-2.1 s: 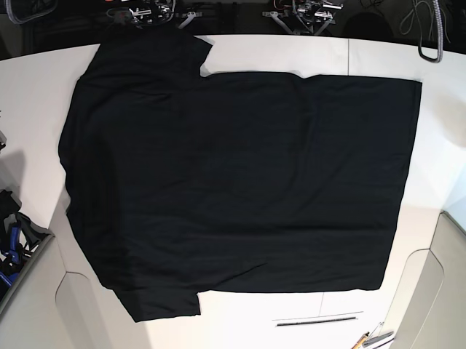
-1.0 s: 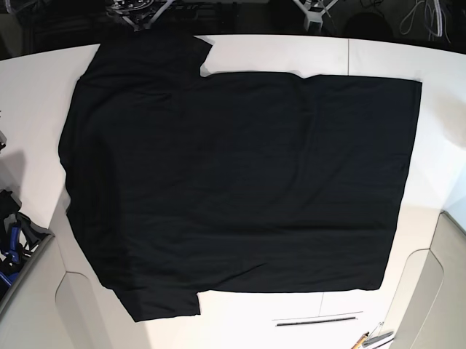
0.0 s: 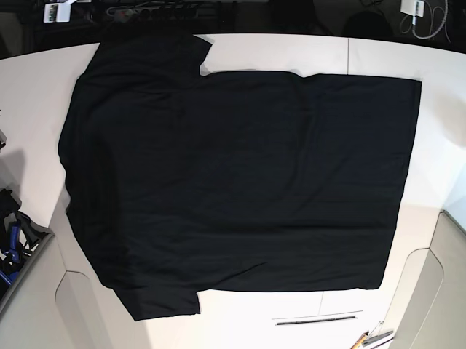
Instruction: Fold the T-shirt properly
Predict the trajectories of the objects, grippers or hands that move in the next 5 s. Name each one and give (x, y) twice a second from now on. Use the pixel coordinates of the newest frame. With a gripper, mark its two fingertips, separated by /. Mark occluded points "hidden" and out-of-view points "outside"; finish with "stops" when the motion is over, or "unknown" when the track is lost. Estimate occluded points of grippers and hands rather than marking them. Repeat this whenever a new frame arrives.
robot's left gripper: (354, 1)/(353, 1) (345, 16)/(345, 16) (345, 32)/(339, 32) (345, 37)/(338, 37) (350, 40)/(343, 39) (408, 78)/(401, 78) (437, 112)/(422, 113) (434, 102)/(425, 108) (419, 92)/(410, 97) (401, 86)/(394, 89) (400, 87)/(399, 87)
robot's right gripper: (99, 17)/(98, 17) (37, 87)/(37, 87) (43, 98)/(31, 88) (55, 103)/(44, 92) (85, 99)/(76, 89) (81, 93)/(80, 93) (81, 96)/(81, 95) stops

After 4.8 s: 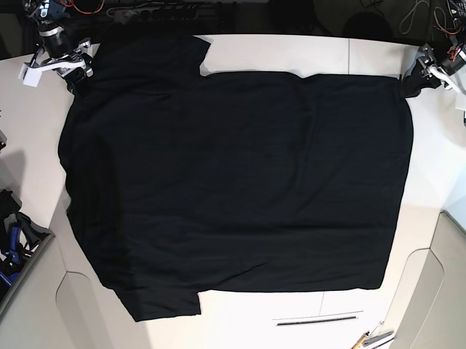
black T-shirt with sun print: (227, 177) (234, 170) (241, 157) (243, 155) (242, 162) (238, 173) (235, 185) (233, 188) (226, 174) (219, 159) (222, 149)
robot's left gripper: (398, 86)/(397, 86) (418, 85)/(417, 85) (427, 71)/(427, 71) (442, 80)/(442, 80) (450, 127)/(450, 128) (425, 160)/(424, 160) (437, 164)/(426, 166) (418, 156)/(417, 156) (395, 141)/(395, 141) (392, 109)/(392, 109) (407, 75)/(406, 75)
robot's right gripper: (81, 98)/(81, 97) (85, 93)/(84, 93) (77, 75)/(76, 75) (83, 47)/(81, 47) (77, 127)/(76, 127) (83, 167)/(81, 167) (85, 180)/(67, 174) (87, 180)/(87, 180) (103, 137)/(103, 137) (83, 103)/(83, 103) (75, 91)/(75, 91)

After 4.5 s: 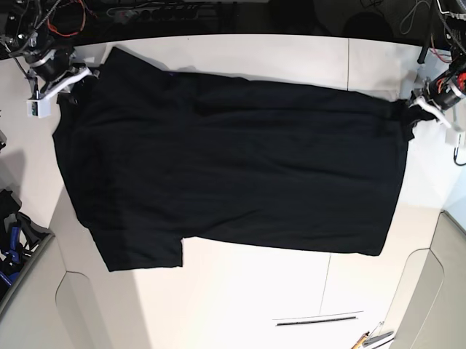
black T-shirt with sun print: (219, 159) (222, 149) (225, 138) (228, 129) (228, 129) (228, 129) (228, 129) (228, 129) (228, 129) (226, 113) (224, 107)
robot's left gripper: (392, 109)/(392, 109) (407, 75)/(406, 75) (437, 87)/(432, 89) (440, 94)/(435, 95) (441, 100)/(435, 102) (408, 138)/(395, 137) (419, 215)/(403, 214) (405, 205)/(393, 211) (410, 221)/(409, 221) (418, 177)/(417, 178) (419, 155)/(413, 159)
robot's right gripper: (83, 103)/(83, 103) (75, 91)/(75, 91) (63, 129)/(63, 129) (38, 195)/(19, 193) (104, 206)/(88, 204) (108, 204)/(107, 204) (109, 205)/(108, 205) (110, 206)/(108, 206) (102, 206)/(101, 206) (70, 174)/(69, 174) (83, 138)/(68, 139)

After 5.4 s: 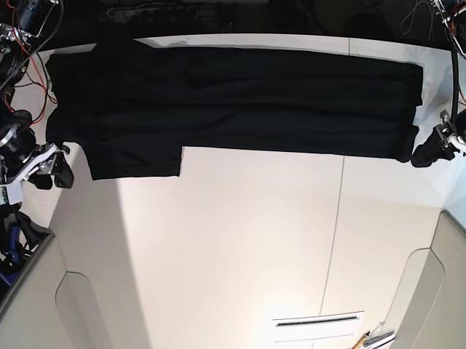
black T-shirt with sun print: (223, 103) (224, 102) (226, 100) (226, 97) (224, 96) (224, 96) (224, 97) (215, 97) (190, 94) (178, 92) (178, 92)
robot's left gripper: (421, 162)/(414, 165) (420, 162)/(412, 164) (420, 161)/(412, 164) (420, 161)/(412, 164) (419, 130)/(409, 133) (407, 121)/(395, 125) (392, 122)/(392, 122) (386, 144)/(385, 143) (276, 116)/(275, 115) (226, 114)/(214, 102) (229, 127)/(216, 114)
robot's right gripper: (71, 189)/(54, 190) (120, 173)/(113, 173) (158, 162)/(157, 162) (180, 77)/(165, 85) (175, 109)/(150, 122) (175, 111)/(149, 124) (174, 111)/(148, 124) (91, 120)/(64, 121) (57, 109)/(34, 107) (63, 109)/(40, 107) (51, 115)/(28, 114)

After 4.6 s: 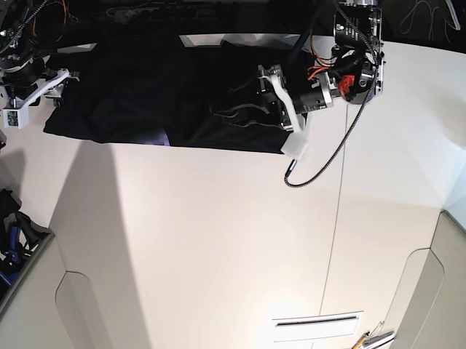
black T-shirt with sun print: (178, 92) (178, 92) (179, 92) (184, 95) (213, 100) (249, 106) (258, 111) (261, 111) (265, 111) stops
robot's left gripper: (227, 120)/(215, 107) (230, 127)/(216, 115) (230, 127)/(216, 114) (259, 130)/(253, 126) (312, 99)/(311, 98) (312, 100)/(311, 99) (312, 99)/(311, 99) (312, 107)/(305, 104) (336, 124)/(328, 120) (331, 135)/(323, 129) (289, 99)/(281, 93)
robot's right gripper: (63, 109)/(40, 107) (57, 119)/(30, 117) (85, 113)/(65, 109) (89, 101)/(88, 101) (118, 125)/(117, 125) (256, 138)/(254, 139) (291, 141)/(290, 142) (306, 131)/(285, 149) (206, 150)/(181, 166) (190, 173)/(189, 173) (260, 140)/(260, 140)

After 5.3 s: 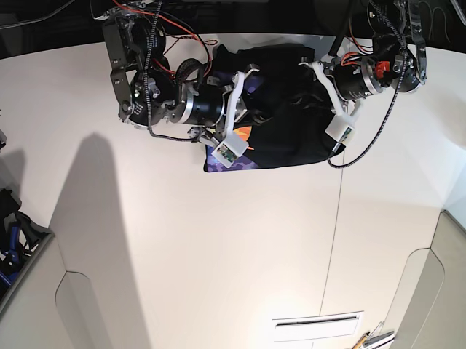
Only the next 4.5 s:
black T-shirt with sun print: (268, 110) (266, 110) (209, 145) (109, 147) (69, 148) stops
robot's left gripper: (290, 102)/(282, 97) (305, 115)/(296, 109) (344, 135)/(335, 131) (342, 137)/(333, 133) (345, 140)/(336, 136) (332, 136)/(328, 134) (388, 58)/(388, 58) outside outside outside
robot's right gripper: (270, 120)/(270, 120) (265, 104)/(264, 105) (204, 144)/(204, 144) (69, 157)/(69, 157) (41, 191)/(41, 191) (72, 189)/(72, 189) (73, 45)/(73, 45) outside outside (175, 10)/(174, 10)

